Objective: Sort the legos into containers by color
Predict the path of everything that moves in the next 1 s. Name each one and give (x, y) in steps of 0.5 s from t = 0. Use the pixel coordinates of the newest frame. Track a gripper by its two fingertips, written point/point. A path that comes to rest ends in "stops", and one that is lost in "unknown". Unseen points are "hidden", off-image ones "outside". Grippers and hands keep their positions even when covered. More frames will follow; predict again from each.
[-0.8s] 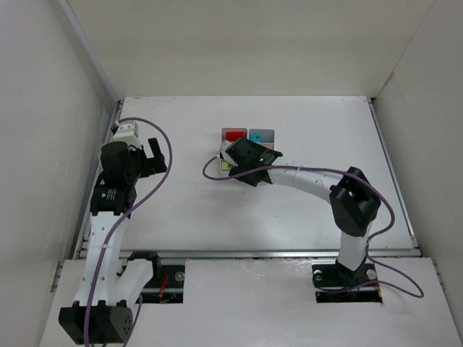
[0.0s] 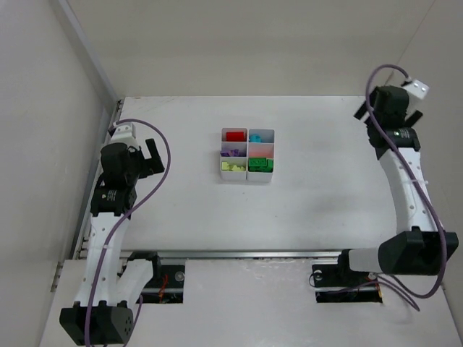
robot's right gripper: (366, 111)/(390, 126) (384, 121)/(404, 143) (385, 122)/(405, 144)

